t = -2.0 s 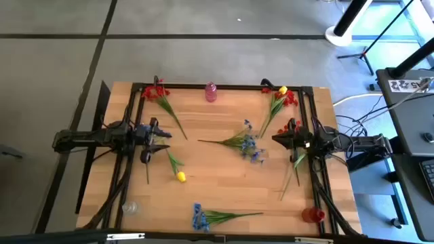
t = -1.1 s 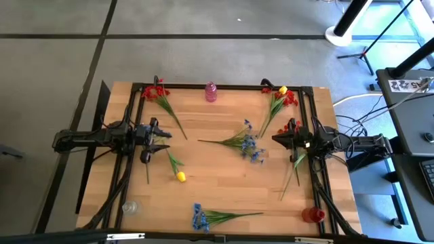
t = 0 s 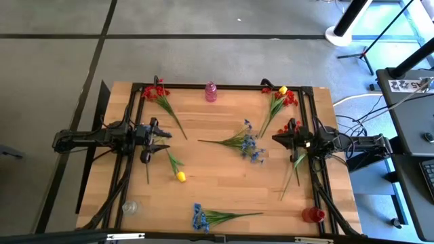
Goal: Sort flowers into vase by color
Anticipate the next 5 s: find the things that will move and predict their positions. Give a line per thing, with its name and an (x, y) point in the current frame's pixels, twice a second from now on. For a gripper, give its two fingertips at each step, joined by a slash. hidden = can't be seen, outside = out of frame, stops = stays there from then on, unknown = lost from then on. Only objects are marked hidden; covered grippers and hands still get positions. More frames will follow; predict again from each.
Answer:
yellow tulip: (273, 108) (273, 108) (273, 108) (273, 108) (273, 108) (267, 101) (250, 85) (233, 65) (213, 49) (209, 55) (206, 65)
robot's right gripper: (272, 138)/(272, 137) (273, 145)/(272, 145) (266, 123)/(270, 119) (263, 106)/(270, 106) (269, 104)/(276, 106) (269, 105)/(273, 106) (249, 93)/(249, 93) (229, 72)/(229, 72) (210, 55)/(210, 55) (207, 59)/(207, 58) (204, 69)/(206, 67)

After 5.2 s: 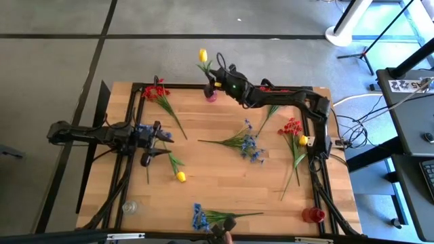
yellow tulip: (296, 163) (296, 163) (296, 163) (295, 163) (293, 164) (281, 150) (255, 121) (227, 82) (214, 62) (213, 71) (212, 80)
blue flower bunch: (239, 142) (239, 142) (239, 142) (239, 142) (239, 142) (230, 142) (218, 142) stops
red flower bunch: (292, 144) (292, 144) (292, 144) (292, 144) (292, 144) (285, 145) (275, 148) stops
robot's left gripper: (174, 143)/(171, 152) (174, 144)/(172, 152) (172, 152)/(168, 161) (172, 157)/(168, 165) (173, 157)/(168, 165) (173, 157)/(169, 165) (173, 150)/(170, 159) (173, 149)/(170, 158) (173, 147)/(170, 156) (173, 142)/(172, 151) (180, 151)/(179, 159)
robot's right gripper: (206, 73)/(209, 71) (213, 87)/(221, 81) (237, 128)/(245, 120) (282, 163)/(292, 158) (291, 169)/(299, 167) (293, 164)/(293, 164) (257, 125)/(258, 125) (217, 74)/(217, 74) (213, 65)/(213, 65) (212, 77)/(214, 76) (216, 82)/(223, 74)

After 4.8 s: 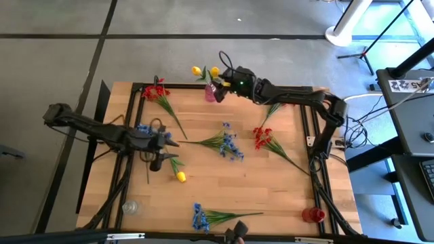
yellow tulip: (174, 161) (174, 161) (178, 155) (189, 140) (200, 125) (210, 116) (218, 109) (232, 71) (225, 59) (220, 65) (219, 76)
robot's left gripper: (179, 148)/(178, 157) (175, 155)/(173, 164) (175, 163)/(172, 168) (187, 166)/(186, 167) (205, 132)/(205, 132) (215, 114)/(215, 114) (216, 115)/(216, 118) (203, 123)/(204, 130) (199, 137)/(199, 143) (201, 134)/(201, 140) (201, 134)/(202, 140)
robot's right gripper: (213, 81)/(219, 75) (219, 102)/(225, 90) (225, 132)/(231, 119) (231, 138)/(236, 125) (218, 138)/(221, 125) (212, 122)/(214, 109) (212, 116)/(213, 115) (227, 68)/(227, 68) (215, 58)/(215, 58) (212, 65)/(212, 65) (215, 66)/(221, 59)

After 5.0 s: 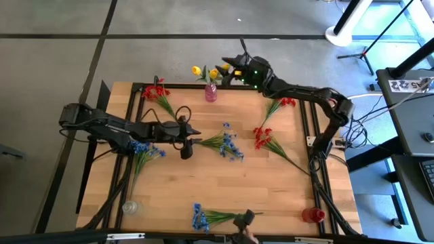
blue flower bunch: (218, 142) (218, 142) (219, 142) (222, 136) (226, 130) (227, 126) (227, 124) (227, 123) (227, 122) (232, 124) (253, 136)
robot's left gripper: (201, 135)/(202, 140) (202, 141)/(203, 147) (207, 140)/(208, 146) (216, 136)/(216, 136) (216, 134)/(216, 134) (228, 135)/(228, 135) (216, 128)/(216, 128) (217, 128)/(217, 129) (218, 129)/(218, 130) (221, 130)/(221, 137) (206, 147)/(204, 157)
robot's right gripper: (216, 66)/(222, 59) (217, 75)/(227, 62) (226, 81)/(236, 67) (240, 114)/(246, 98) (243, 139)/(246, 124) (224, 136)/(227, 121) (233, 135)/(236, 122) (224, 129)/(226, 116) (213, 131)/(212, 121) (211, 126)/(211, 126) (229, 136)/(229, 136)

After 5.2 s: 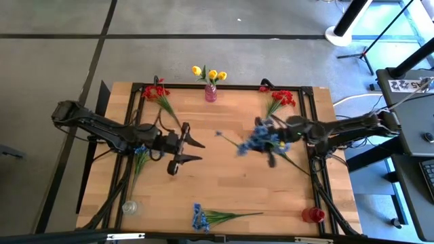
blue flower bunch: (260, 140) (316, 149) (339, 155) (335, 168) (339, 183) (338, 184) (330, 190) (327, 195) (328, 196) (326, 197) (321, 200)
robot's left gripper: (204, 148)/(201, 158) (203, 153)/(199, 162) (195, 169)/(189, 179) (194, 172)/(187, 181) (194, 172)/(188, 181) (194, 171)/(187, 181) (194, 171)/(188, 181) (199, 165)/(194, 174) (200, 164)/(194, 174) (205, 180)/(199, 190) (207, 165)/(206, 174)
robot's right gripper: (242, 148)/(242, 148) (301, 161)/(301, 161) (324, 173)/(324, 173) (325, 187)/(325, 187) (331, 203)/(331, 203) (330, 200)/(330, 200) (327, 204)/(320, 201) (336, 194)/(320, 187) (325, 170)/(316, 160) (299, 149)/(297, 137) (268, 171)/(265, 157)

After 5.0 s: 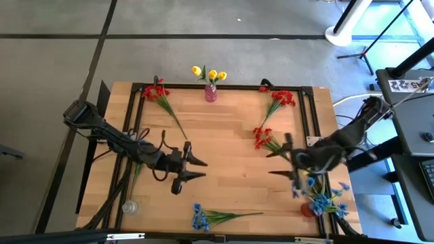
blue flower bunch: (218, 217) (218, 217) (218, 217) (218, 217) (221, 212) (226, 187) (225, 168) (227, 162) (232, 155) (279, 146) (335, 143)
robot's left gripper: (207, 165)/(206, 174) (201, 156)/(200, 164) (202, 146)/(202, 153) (198, 137)/(200, 144) (198, 137)/(200, 145) (195, 146)/(197, 153) (194, 154)/(195, 161) (193, 151)/(195, 158) (189, 144)/(191, 152) (192, 169)/(190, 178) (190, 170)/(188, 179)
robot's right gripper: (268, 171)/(265, 157) (243, 171)/(241, 158) (229, 192)/(226, 179) (223, 214)/(219, 202) (234, 215)/(229, 204) (237, 180)/(236, 169) (222, 172)/(223, 162) (221, 171)/(222, 166) (227, 159)/(227, 159) (281, 141)/(280, 140) (322, 150)/(321, 149)

